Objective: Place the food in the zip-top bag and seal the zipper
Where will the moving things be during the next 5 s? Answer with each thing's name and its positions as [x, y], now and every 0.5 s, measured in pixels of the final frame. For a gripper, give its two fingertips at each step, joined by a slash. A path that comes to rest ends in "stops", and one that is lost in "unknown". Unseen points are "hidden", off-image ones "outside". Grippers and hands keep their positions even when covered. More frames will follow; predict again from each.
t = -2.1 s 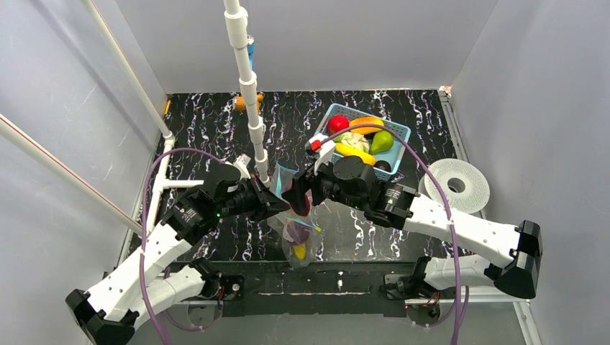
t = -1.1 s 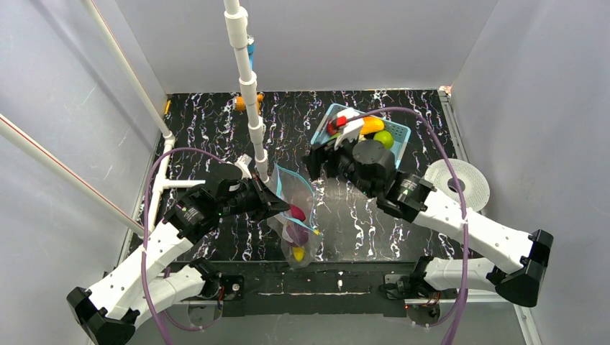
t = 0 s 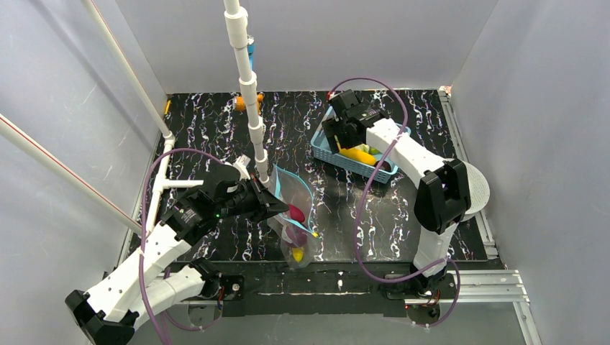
yellow banana: [356, 153] [356, 154] [355, 154] [356, 154] [361, 156] [366, 149] [335, 155] [301, 168] [296, 189] [300, 208] [302, 226]
robot's right gripper: [336, 149]/[358, 141] [339, 154]/[359, 144] [342, 153]/[355, 147] [341, 153]/[355, 146] [343, 154]/[350, 150] [347, 136]/[355, 132] [306, 138]/[309, 134] [302, 167]/[300, 165] [291, 182]/[294, 187] [293, 194]/[300, 199] [285, 195]/[300, 203]

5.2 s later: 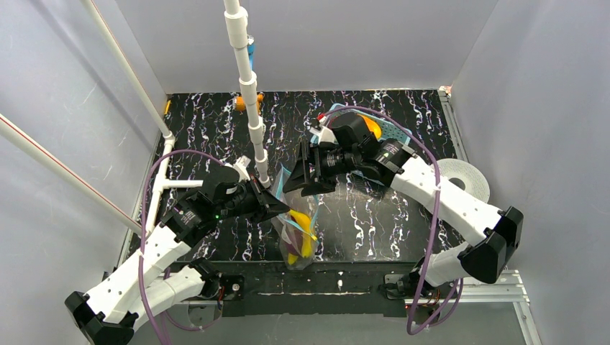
green pear: hidden [384, 152] [384, 152] [384, 154] [384, 149] [384, 142] [383, 135] [357, 133] [319, 140] [301, 177] [292, 200]
robot's right gripper: [283, 189]/[300, 194] [290, 166]/[310, 162] [343, 125]/[367, 131] [373, 147]/[395, 152] [378, 148]/[400, 151] [381, 145]/[395, 146] [383, 125]/[395, 126] [358, 126]/[370, 127] [303, 156]/[306, 148] [292, 188]/[294, 178] [292, 193]/[298, 180]

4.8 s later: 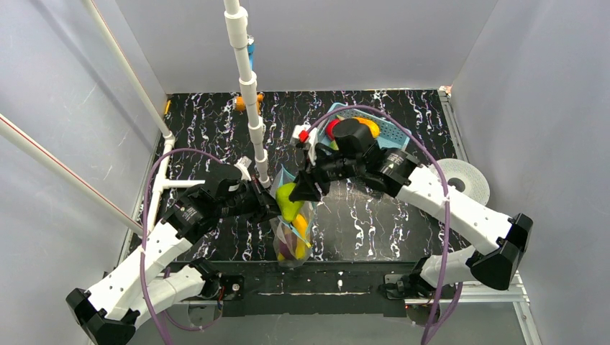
green pear: [289, 201] [298, 198] [297, 208] [295, 218] stops
dark round plum: hidden hidden [379, 168] hidden hidden hidden [380, 167] [382, 165] [371, 158] [339, 154] [296, 166]
robot's right gripper: [289, 197]/[292, 185] [295, 190]/[302, 177] [285, 201]/[293, 182] [283, 190]/[297, 163] [328, 130]/[359, 118] [364, 132]/[392, 138] [370, 146]/[392, 153] [369, 166]/[388, 172] [372, 166]/[389, 171] [367, 144]/[384, 150] [320, 154]/[329, 149]

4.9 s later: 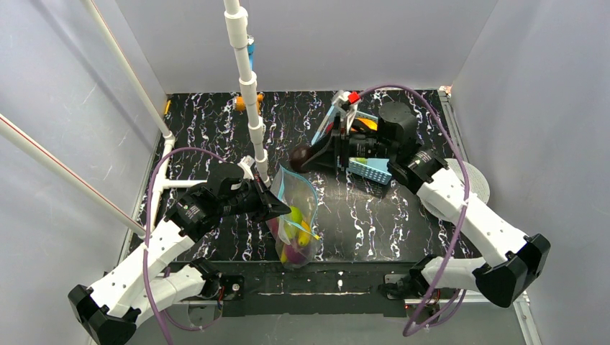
dark round plum: [300, 157] [287, 186] [289, 185] [296, 202] [302, 220] stops
robot's right gripper: [302, 165]/[307, 152] [289, 197]/[291, 180] [288, 195]/[296, 176] [285, 197]/[297, 170] [301, 162]/[326, 140] [354, 120]/[382, 126] [371, 116]/[388, 133] [367, 122]/[380, 141] [365, 121]/[376, 137] [367, 123]/[371, 129] [365, 119]/[373, 130]

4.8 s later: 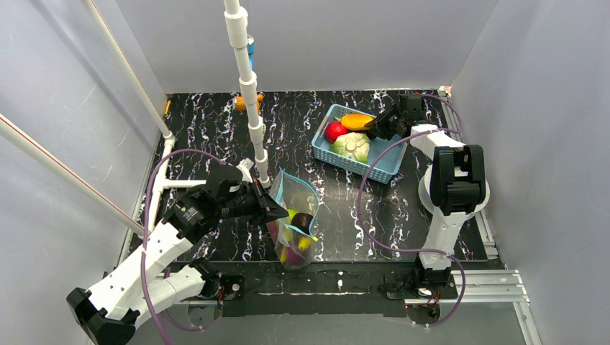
orange mango: [357, 122] [356, 122] [354, 121] [352, 121] [350, 119] [354, 113] [347, 124] [318, 150] [311, 172] [307, 191] [299, 201]
robot's right gripper: [367, 124]/[370, 128] [365, 118]/[373, 131] [358, 116]/[367, 131] [354, 113]/[363, 127] [353, 118]/[360, 127] [362, 95]/[371, 103] [342, 133]/[352, 139] [315, 163]/[327, 160] [313, 194]/[328, 187] [299, 191]/[314, 182] [288, 196]/[312, 181]

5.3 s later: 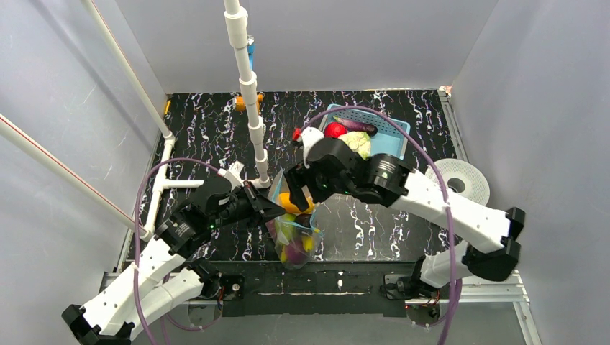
clear zip-top bag: [294, 218] [292, 218] [286, 217] [270, 218] [271, 222] [272, 226] [271, 229] stops
magenta sweet potato: [274, 230] [273, 230] [270, 230] [251, 233] [251, 236] [251, 239] [252, 244] [252, 247] stops
yellow banana: [306, 238] [305, 238] [304, 233] [295, 226] stops
green pear: [288, 227] [285, 228] [283, 229] [271, 234] [273, 240] [275, 245] [276, 244] [276, 246] stops
dark round plum: [303, 219] [300, 219] [296, 215] [283, 213] [284, 219] [285, 225] [284, 224] [283, 227] stops
orange mango: [295, 203] [291, 203] [282, 204] [263, 210] [259, 218] [256, 227] [256, 229] [256, 232] stops
purple onion: [295, 253] [295, 252] [299, 247] [294, 242] [297, 243] stops
small yellow food piece: [284, 254] [284, 255] [288, 255] [286, 253] [290, 254] [294, 255] stops
robot's left gripper: [284, 210]/[284, 210] [281, 210]/[281, 210] [273, 209]/[273, 209] [247, 209]/[256, 206] [257, 187]/[271, 217] [289, 186]/[294, 220] [292, 204]/[293, 213] [284, 213]/[284, 213] [284, 214]/[284, 214] [284, 214]/[284, 214] [287, 206]/[292, 217]
robot's right gripper: [289, 199]/[313, 184] [311, 239]/[323, 220] [300, 224]/[301, 223] [294, 202]/[295, 200] [294, 214]/[294, 213] [296, 217]/[296, 215] [297, 219]/[297, 217] [302, 225]/[305, 203] [295, 215]/[295, 206] [296, 215]/[295, 211] [294, 217]/[294, 217]

